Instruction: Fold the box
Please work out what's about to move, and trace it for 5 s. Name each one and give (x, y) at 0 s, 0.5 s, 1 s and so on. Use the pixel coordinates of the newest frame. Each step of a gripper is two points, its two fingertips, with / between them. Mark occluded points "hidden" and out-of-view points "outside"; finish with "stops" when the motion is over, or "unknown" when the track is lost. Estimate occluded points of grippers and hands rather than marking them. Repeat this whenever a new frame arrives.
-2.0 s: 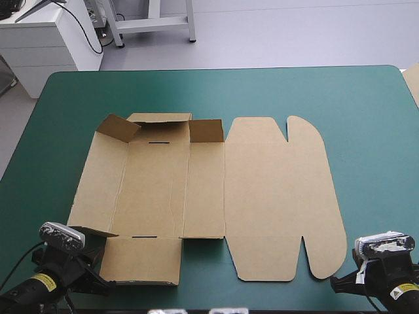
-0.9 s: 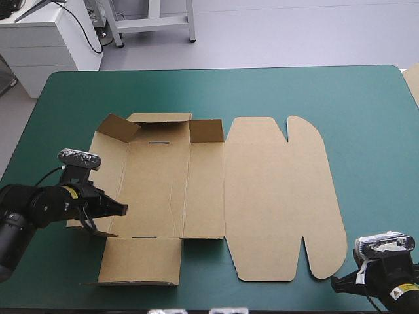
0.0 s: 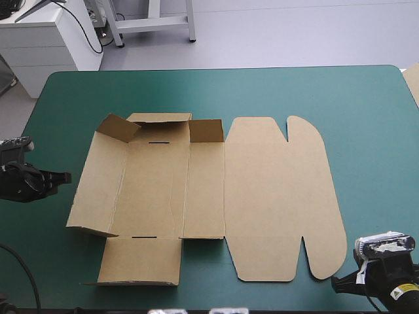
brown cardboard box: (209, 196) (209, 196) (209, 196) (209, 196) (209, 196) (209, 196) (209, 196) (210, 196) (210, 196) (222, 191) (239, 191)
left gripper: (48, 187)/(52, 189) (50, 188)/(56, 190) (62, 195)/(80, 193) (72, 201)/(93, 197) (78, 203)/(100, 197) (80, 204)/(102, 198) (86, 206)/(105, 202) (92, 207)/(107, 205) (99, 203)/(105, 201) (114, 173)/(117, 172) (152, 135)/(155, 136)

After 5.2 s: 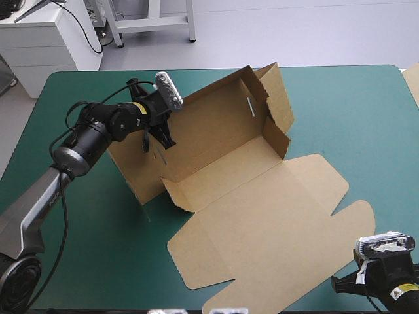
brown cardboard box: (245, 190) (251, 193) (260, 194) (271, 191) (272, 191) (268, 197) (264, 203) (264, 209) (270, 213) stops
left gripper: (166, 121)/(168, 123) (186, 122)/(188, 125) (208, 121)/(209, 123) (227, 116)/(228, 119) (234, 118)/(234, 121) (228, 124)/(229, 127) (223, 130)/(223, 133) (221, 137)/(222, 139) (225, 142)/(226, 145) stops
right gripper: (361, 264)/(366, 262) (361, 264)/(366, 262) (361, 264)/(366, 262) (361, 264)/(366, 262) (361, 264)/(366, 262) (361, 263)/(365, 262) (360, 263)/(365, 262) (363, 247)/(368, 245) (371, 192)/(376, 190) (375, 96)/(379, 96) (362, 108)/(366, 108)

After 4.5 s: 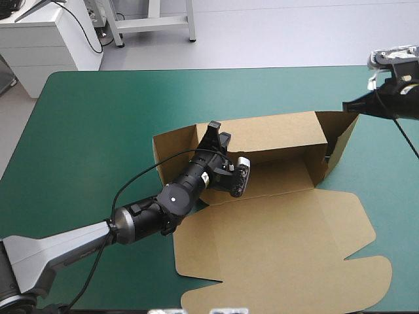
left gripper: (224, 144)/(225, 147) (224, 144)/(225, 147) (224, 144)/(225, 147) (225, 144)/(225, 147) (224, 144)/(225, 147) (224, 144)/(225, 147) (224, 144)/(225, 147) (224, 144)/(225, 147) (225, 144)/(225, 147) (225, 143)/(226, 148) (228, 138)/(229, 157)
right gripper: (375, 96)/(380, 96) (362, 108)/(366, 108) (349, 120)/(353, 120) (336, 136)/(340, 137) (327, 153)/(333, 153) (325, 160)/(333, 157) (323, 167)/(334, 162) (319, 165)/(332, 160) (313, 157)/(329, 152) (308, 149)/(327, 145) (309, 147)/(326, 144)

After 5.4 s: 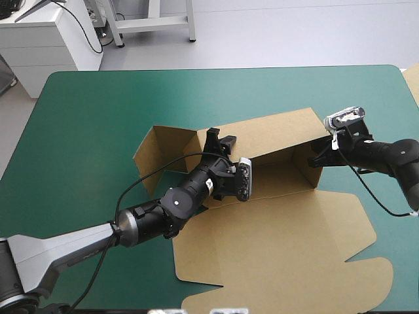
brown cardboard box: (263, 215) (269, 214) (275, 214) (271, 213) (260, 211) (248, 210) (246, 208) (250, 204) (249, 196) (245, 189) (245, 188)
left gripper: (232, 138)/(235, 169) (228, 136)/(234, 171) (223, 134)/(232, 172) (155, 121)/(181, 150) (81, 115)/(121, 129) (50, 127)/(91, 131) (61, 145)/(92, 148) (81, 164)/(92, 166) (88, 173)/(92, 174) stops
right gripper: (312, 146)/(325, 145) (314, 146)/(324, 145) (316, 145)/(323, 145) (315, 144)/(320, 144) (307, 140)/(311, 140) (291, 135)/(296, 135) (286, 128)/(290, 128) (287, 120)/(293, 120) (287, 114)/(297, 114) (289, 108)/(309, 110) (286, 127)/(302, 126)

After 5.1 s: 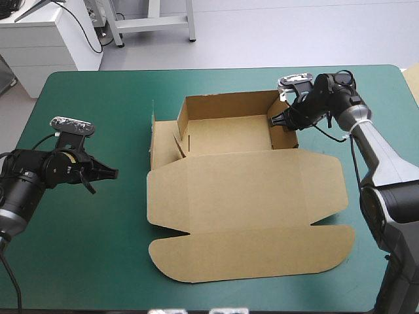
brown cardboard box: (245, 188) (253, 193) (255, 197) (259, 200) (254, 198) (244, 194) (236, 189) (231, 188) (234, 192) (244, 197) (248, 199)
left gripper: (88, 174)/(92, 175) (88, 175)/(92, 177) (89, 169)/(93, 171) (88, 151)/(91, 153) (116, 143)/(117, 146) (131, 142)/(132, 146) (136, 139)/(136, 143) (140, 139)/(141, 143) (149, 142)/(150, 146) (166, 144)/(167, 148) (175, 149)/(175, 153)
right gripper: (285, 130)/(301, 128) (284, 135)/(290, 135) (291, 135)/(296, 134) (312, 134)/(318, 133) (320, 143)/(326, 143) (314, 141)/(319, 141) (303, 136)/(309, 136) (294, 133)/(300, 133) (290, 133)/(295, 133) (292, 136)/(297, 135) (293, 138)/(298, 137)

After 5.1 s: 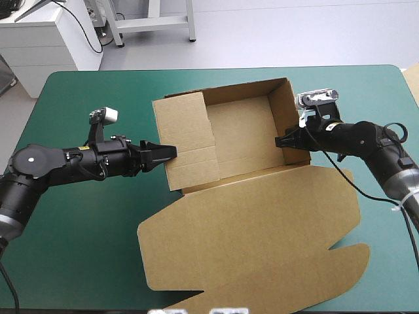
brown cardboard box: (249, 200) (256, 202) (266, 205) (259, 207) (258, 210) (250, 209) (236, 211) (237, 221) (234, 225) (235, 225) (238, 224)
left gripper: (176, 150)/(176, 154) (183, 165)/(193, 160) (183, 176)/(198, 172) (181, 170)/(197, 165) (180, 171)/(195, 167) (174, 164)/(183, 162) (166, 159)/(171, 159) (168, 171)/(173, 171) (170, 174)/(177, 174) (167, 171)/(183, 171) (162, 164)/(188, 164)
right gripper: (293, 138)/(298, 137) (296, 140)/(301, 139) (295, 145)/(300, 144) (294, 148)/(299, 147) (294, 151)/(299, 149) (292, 150)/(298, 149) (287, 155)/(292, 154) (282, 167)/(287, 166) (279, 174)/(288, 172) (278, 170)/(294, 167) (279, 157)/(302, 154)

